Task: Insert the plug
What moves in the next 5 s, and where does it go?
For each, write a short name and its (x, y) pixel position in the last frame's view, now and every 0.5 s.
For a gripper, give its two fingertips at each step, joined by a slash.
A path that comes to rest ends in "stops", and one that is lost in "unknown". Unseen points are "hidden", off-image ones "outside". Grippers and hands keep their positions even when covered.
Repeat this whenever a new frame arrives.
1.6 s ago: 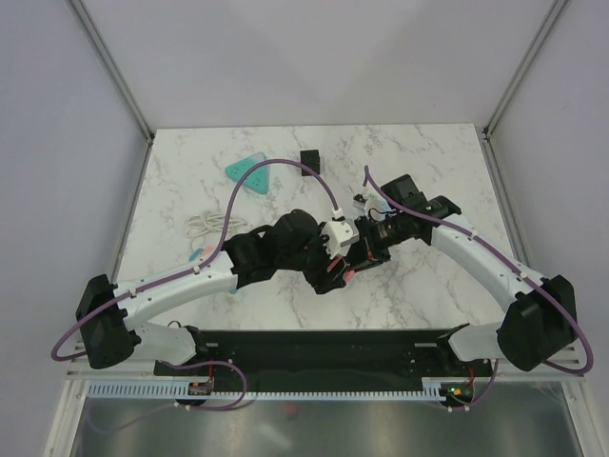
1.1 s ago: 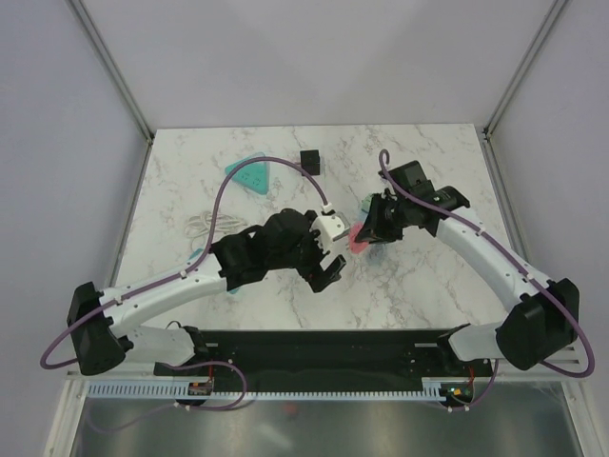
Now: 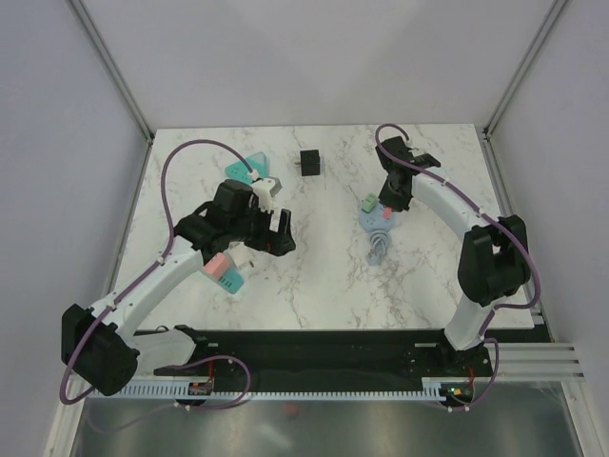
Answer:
robot's left gripper: (268, 236)/(294, 245) (267, 236)/(294, 245) (266, 236)/(293, 245) (265, 235)/(293, 244) (265, 235)/(292, 244) (264, 236)/(291, 246) (264, 236)/(291, 245) (264, 236)/(291, 245) (263, 235)/(291, 244) (263, 235)/(290, 244) (264, 220)/(292, 228)
robot's right gripper: (390, 207)/(393, 209) (391, 213)/(394, 214) (390, 215)/(394, 216) (390, 214)/(393, 216) (389, 214)/(392, 215) (390, 214)/(394, 216) (390, 215)/(393, 217) (390, 216)/(393, 218) (389, 219)/(392, 221) (388, 217)/(391, 219) (379, 200)/(402, 212)

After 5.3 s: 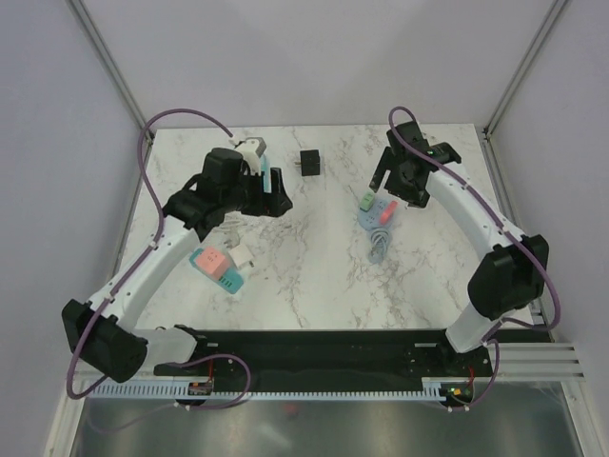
black cube adapter: (309, 163) (309, 163) (309, 163) (309, 163) (310, 163) (311, 166) (315, 175) (318, 186) (322, 197) stops
robot's left gripper: (262, 200)/(290, 203) (238, 175)/(263, 172) (266, 145)/(290, 147) (302, 164)/(322, 166) (302, 158)/(324, 160) (304, 160)/(321, 162) (309, 171)/(326, 174) (316, 182)/(329, 187) (314, 198)/(326, 199) stops
robot's right gripper: (378, 191)/(409, 204) (367, 204)/(398, 213) (360, 205)/(390, 212) (358, 204)/(388, 210) (358, 205)/(388, 210) (358, 204)/(388, 210) (357, 196)/(387, 199) (338, 190)/(364, 177) (328, 200)/(354, 180) (326, 212)/(350, 191) (320, 211)/(338, 195)

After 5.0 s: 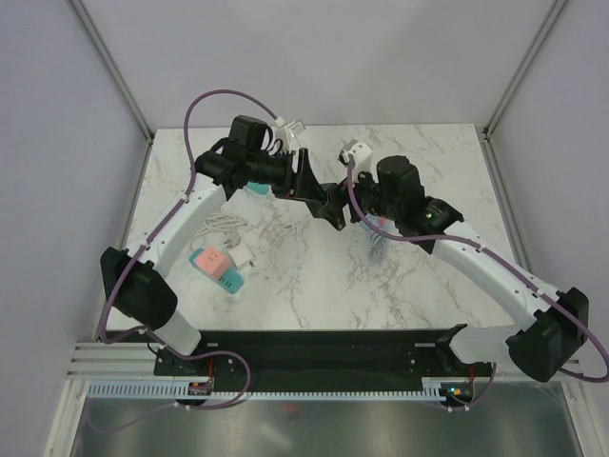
black cube adapter: (323, 201) (325, 199) (332, 215) (325, 217) (326, 213) (338, 199) (328, 192) (322, 193) (322, 190) (322, 186) (322, 185)
teal triangular power strip: (250, 173) (250, 173) (250, 173) (250, 173) (258, 178) (300, 194) (306, 196) stops
robot's left gripper: (314, 199)/(327, 199) (312, 194)/(328, 193) (274, 152)/(275, 152) (234, 155)/(234, 155) (243, 173)/(243, 173) (284, 198)/(284, 198) (254, 178)/(260, 176) (251, 212)/(272, 209) (250, 218)/(272, 218) stops
robot's right gripper: (320, 211)/(341, 193) (323, 208)/(340, 196) (332, 225)/(349, 215) (323, 227)/(338, 215) (325, 224)/(340, 212) (340, 206)/(360, 197) (324, 195)/(343, 186) (317, 202)/(334, 193) (322, 195)/(339, 186) (319, 191)/(335, 182) (320, 188)/(336, 179)

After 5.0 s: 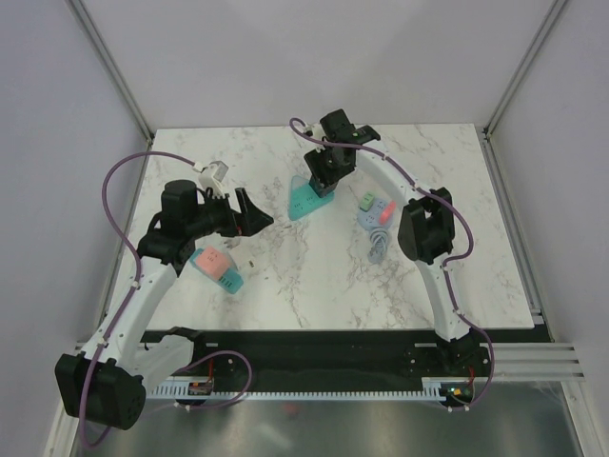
robot's left gripper: (248, 218)/(271, 218) (248, 218)/(271, 218) (248, 218)/(271, 218) (248, 218)/(271, 218) (248, 218)/(271, 218) (248, 218)/(271, 218) (249, 219)/(272, 219) (245, 217)/(269, 216) (244, 215)/(268, 212) (237, 231)/(256, 230) (226, 234)/(250, 234)
robot's right gripper: (320, 188)/(335, 179) (323, 189)/(340, 182) (322, 191)/(338, 185) (317, 195)/(334, 187) (315, 196)/(332, 187) (313, 197)/(330, 188) (312, 195)/(329, 187) (317, 189)/(339, 179) (322, 171)/(340, 163) (323, 183)/(330, 180) (320, 181)/(338, 175)

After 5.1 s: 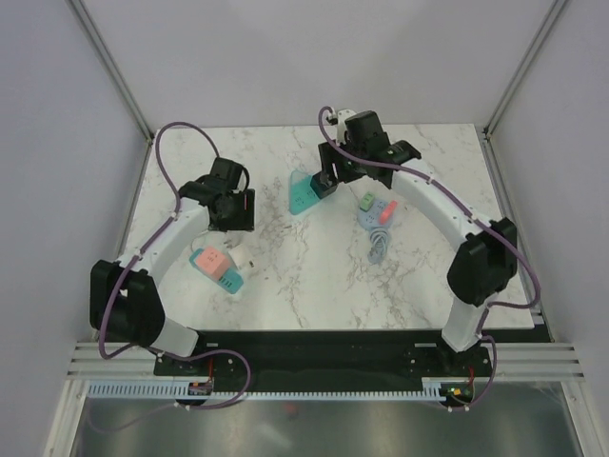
white charger plug: (242, 255) (242, 255) (242, 255) (246, 255) (261, 251) (307, 244) (319, 271) (329, 266) (328, 263) (323, 258) (313, 211)
robot's left gripper: (228, 229)/(251, 229) (236, 246)/(261, 245) (230, 260)/(256, 255) (236, 261)/(255, 258) (253, 256)/(273, 252) (298, 252)/(304, 253) (314, 280)/(309, 284) (324, 271)/(320, 273) (325, 269)/(319, 274) (322, 265)/(315, 271) (256, 200)/(273, 197)
robot's right gripper: (323, 179)/(343, 172) (329, 187)/(350, 178) (329, 190)/(350, 181) (329, 190)/(351, 181) (327, 207)/(346, 195) (334, 258)/(333, 221) (335, 275)/(323, 239) (336, 289)/(318, 256) (334, 288)/(317, 257) (326, 272)/(319, 259) (314, 219)/(319, 210)

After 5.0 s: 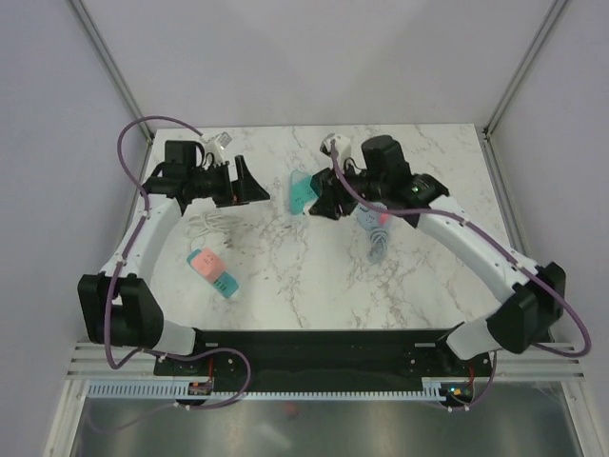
white charger plug: (312, 206) (309, 194) (305, 198) (304, 202) (302, 198) (302, 200) (302, 199) (300, 198) (298, 196) (299, 195) (303, 191)
robot's left gripper: (251, 201)/(270, 197) (219, 222)/(246, 215) (222, 221)/(248, 215) stops
robot's right gripper: (312, 211)/(319, 203) (299, 186)/(310, 182) (296, 192)/(306, 187) (296, 199)/(305, 195) (294, 194)/(304, 190) (297, 196)/(306, 192) (296, 197)/(305, 193) (293, 193)/(302, 190) (291, 191)/(301, 187) (289, 194)/(309, 186) (284, 162)/(314, 152)

